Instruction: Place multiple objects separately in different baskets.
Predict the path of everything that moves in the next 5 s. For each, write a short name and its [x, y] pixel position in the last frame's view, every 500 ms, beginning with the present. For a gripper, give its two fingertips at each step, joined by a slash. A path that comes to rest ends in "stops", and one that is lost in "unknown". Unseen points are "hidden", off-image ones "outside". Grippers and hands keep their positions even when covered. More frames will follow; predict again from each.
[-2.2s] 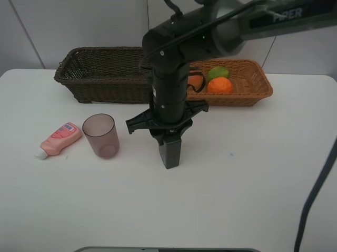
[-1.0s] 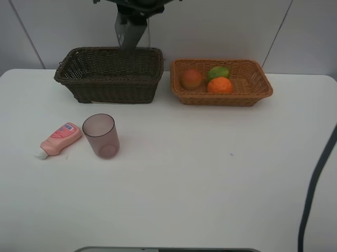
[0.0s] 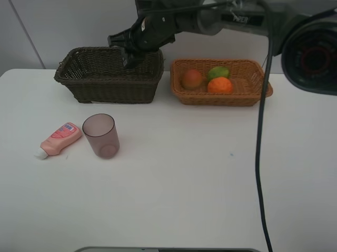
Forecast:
dark green bottle: [134, 57] [135, 65] [137, 72] stops
right gripper: [126, 56]/[142, 57] [127, 63]/[145, 66] [131, 66]/[152, 71] [143, 55]/[176, 58] [219, 68]/[260, 69] [297, 80]/[329, 80] outside outside outside outside outside

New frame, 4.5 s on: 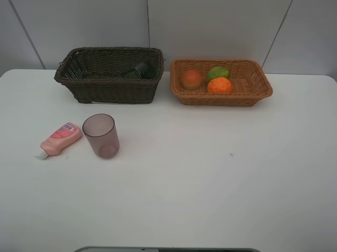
left gripper: outside outside outside outside outside outside outside [8, 137]/[0, 128] [19, 137]/[9, 128] [38, 138]/[26, 129] [57, 140]/[42, 129]

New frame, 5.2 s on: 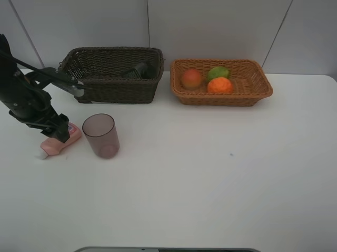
pink bottle with white cap: [60, 140] [60, 140] [60, 140] [60, 141] [61, 141] [61, 140] [59, 129] [60, 108] [66, 76] [72, 43] [83, 45]
left gripper: [66, 140]/[50, 130] [73, 143]/[55, 132] [79, 146]/[60, 133] [79, 145]/[62, 134] [78, 144]/[64, 134] [77, 141]/[65, 132] [76, 129]/[65, 120] [77, 109]/[66, 100] [80, 77]/[69, 70] [84, 46]/[73, 41] [95, 47]/[82, 44]

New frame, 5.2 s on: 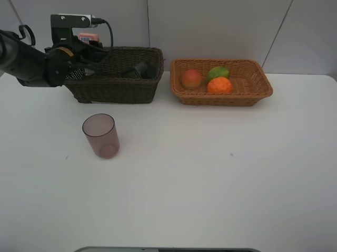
pink bottle with white cap: [90, 53] [98, 63] [104, 70] [110, 77] stops
left gripper: [101, 55]/[87, 52] [108, 64]/[94, 61] [108, 54]/[92, 51] [107, 46]/[90, 43] [97, 71]/[77, 64] [105, 86]/[80, 78] [104, 113]/[78, 103] [104, 124]/[78, 114] [104, 130]/[79, 121] [100, 132]/[81, 124] [94, 130]/[84, 126]

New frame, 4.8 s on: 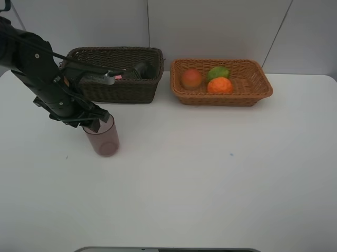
translucent mauve cup: [101, 134] [98, 130] [98, 128] [97, 102] [96, 77] [92, 68] [88, 66] [85, 65] [82, 68] [80, 71] [80, 71]
left gripper: [96, 131]/[83, 126] [91, 128]/[84, 125] [90, 125]/[84, 123] [88, 99]/[81, 97] [85, 73]/[79, 71] [82, 63]/[76, 61] [79, 61]/[73, 58] [77, 57]/[71, 55] [78, 52]/[70, 49] [79, 46]/[68, 42] [40, 39]/[25, 33]

